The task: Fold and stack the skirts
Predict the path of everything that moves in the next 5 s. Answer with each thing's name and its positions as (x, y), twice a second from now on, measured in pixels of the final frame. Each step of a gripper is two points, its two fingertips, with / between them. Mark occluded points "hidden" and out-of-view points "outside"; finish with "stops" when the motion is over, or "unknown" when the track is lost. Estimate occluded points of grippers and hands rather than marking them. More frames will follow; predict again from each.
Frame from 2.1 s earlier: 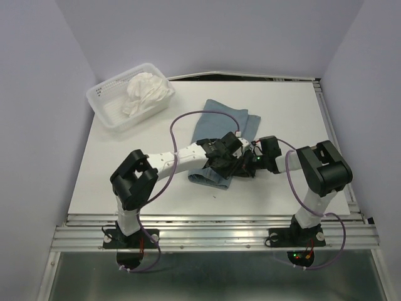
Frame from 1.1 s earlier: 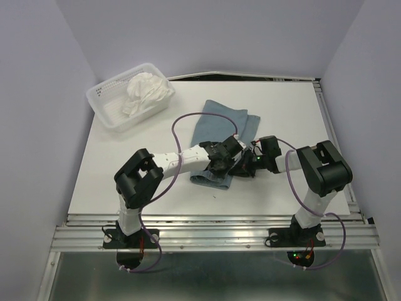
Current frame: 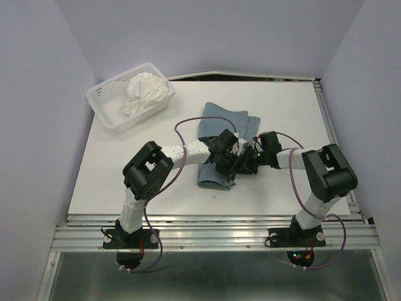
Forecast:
robot's right gripper: (231, 170)/(232, 170) (236, 163)/(236, 163) (242, 155)/(244, 157) (254, 121)/(258, 123) (247, 113)/(250, 116) (244, 111)/(249, 115) (240, 107)/(246, 113) (243, 110)/(245, 111) (247, 111)/(247, 111) (257, 107)/(257, 107) (263, 118)/(263, 118)

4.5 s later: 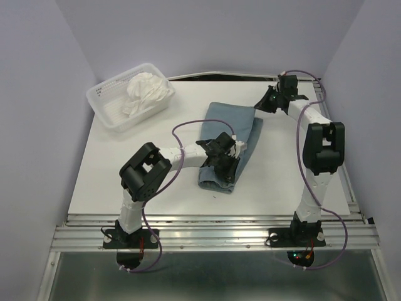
robot's left gripper: (232, 182)/(234, 183) (232, 182)/(234, 183) (223, 181)/(230, 186) (240, 132)/(250, 143) (244, 120)/(251, 124) (256, 122)/(264, 127) (255, 124)/(262, 129) (256, 129)/(263, 133) (258, 130)/(262, 132) (260, 131)/(260, 131) (261, 133)/(261, 133)
robot's right gripper: (257, 107)/(257, 107) (263, 118)/(263, 118) (259, 117)/(267, 121) (280, 112)/(285, 116) (266, 132)/(267, 133) (265, 136)/(266, 137) stops

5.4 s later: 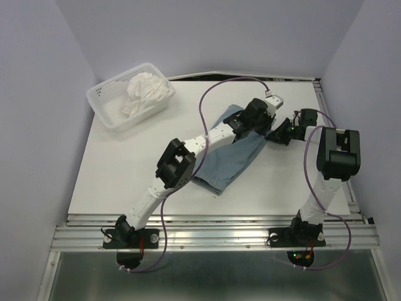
robot's left gripper: (271, 128)/(271, 128) (270, 135)/(270, 135) (262, 140)/(269, 144) (241, 110)/(251, 123) (209, 167)/(211, 174) (211, 168)/(212, 173) (211, 167)/(213, 175) (215, 134)/(220, 139) (215, 149)/(217, 149) (209, 154)/(210, 154) (206, 161)/(206, 161)
robot's right gripper: (268, 138)/(268, 138) (268, 138)/(268, 138) (276, 135)/(277, 136) (269, 122)/(274, 125) (266, 131)/(272, 134) (270, 129)/(270, 129) (266, 125)/(277, 129) (244, 110)/(255, 115) (228, 121)/(232, 125) (210, 122)/(211, 125) (207, 133)/(208, 135)

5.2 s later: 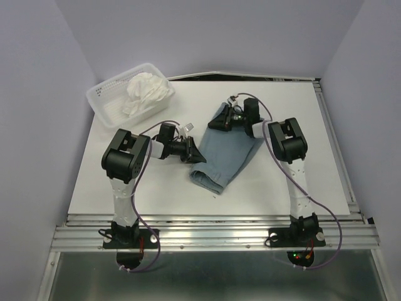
blue denim skirt: (228, 149) (229, 147) (230, 146) (231, 145) (231, 145) (231, 145) (230, 145) (229, 146) (231, 144) stops
robot's left gripper: (205, 161)/(206, 161) (207, 160)/(210, 159) (214, 154)/(216, 163) (218, 172)/(216, 181) (213, 175)/(210, 183) (210, 179)/(209, 180) (209, 181)/(209, 181) (206, 185)/(206, 185) (211, 177)/(203, 193) (209, 170)/(204, 186) (213, 173)/(207, 184)
robot's right gripper: (209, 123)/(210, 125) (215, 110)/(219, 113) (250, 106)/(255, 109) (253, 127)/(256, 128) (253, 125)/(259, 128) (259, 127)/(261, 128) (262, 131)/(263, 131) (263, 128)/(264, 129) (262, 122)/(264, 122) (251, 107)/(259, 107) (218, 148)/(222, 149)

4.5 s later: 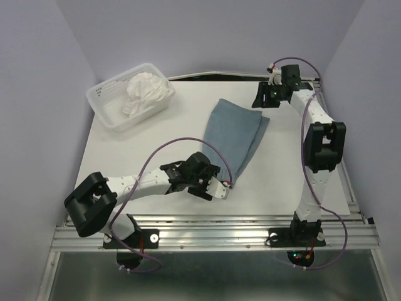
blue denim skirt: (232, 142) (233, 142) (233, 142) (234, 147) (235, 153) (237, 160) (236, 163) (233, 167) (232, 167) stops
robot's left gripper: (209, 170)/(204, 186) (213, 173)/(207, 184) (214, 174)/(213, 176) (211, 185)/(211, 188) (215, 183)/(215, 185) (218, 177)/(218, 180) (218, 179)/(217, 182) (229, 161)/(229, 163) (229, 149)/(229, 151) (230, 140)/(230, 142) (230, 123)/(230, 140)
robot's right gripper: (251, 107)/(259, 107) (218, 149)/(222, 149) (220, 153)/(223, 154) (224, 128)/(229, 129) (227, 175)/(231, 175) (226, 149)/(233, 148) (229, 139)/(234, 138) (225, 150)/(227, 149) (222, 153)/(224, 153) (221, 153)/(223, 153) (219, 142)/(224, 141)

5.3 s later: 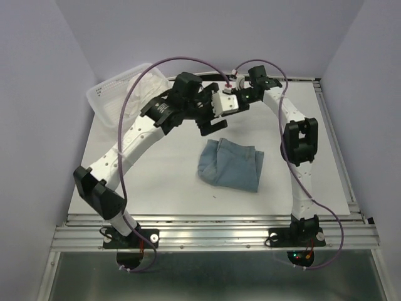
blue denim skirt: (231, 165) (231, 165) (231, 165) (231, 165) (230, 166) (226, 167) (226, 167) (226, 167) (231, 161) (237, 154) (242, 149)
robot's left gripper: (215, 105)/(221, 127) (196, 159)/(204, 164) (203, 164)/(209, 168) (206, 167)/(211, 170) (208, 170)/(208, 170) (198, 168)/(198, 168) (191, 161)/(199, 163) (216, 154)/(220, 156) (215, 152)/(220, 151) (189, 106)/(206, 112) (176, 115)/(194, 119)
robot's right gripper: (222, 116)/(230, 114) (229, 127)/(235, 122) (220, 140)/(224, 135) (222, 142)/(224, 139) (223, 140)/(223, 140) (225, 143)/(225, 143) (222, 136)/(232, 128) (225, 165)/(234, 165) (234, 166)/(242, 166) (249, 131)/(264, 126) (233, 141)/(249, 136)

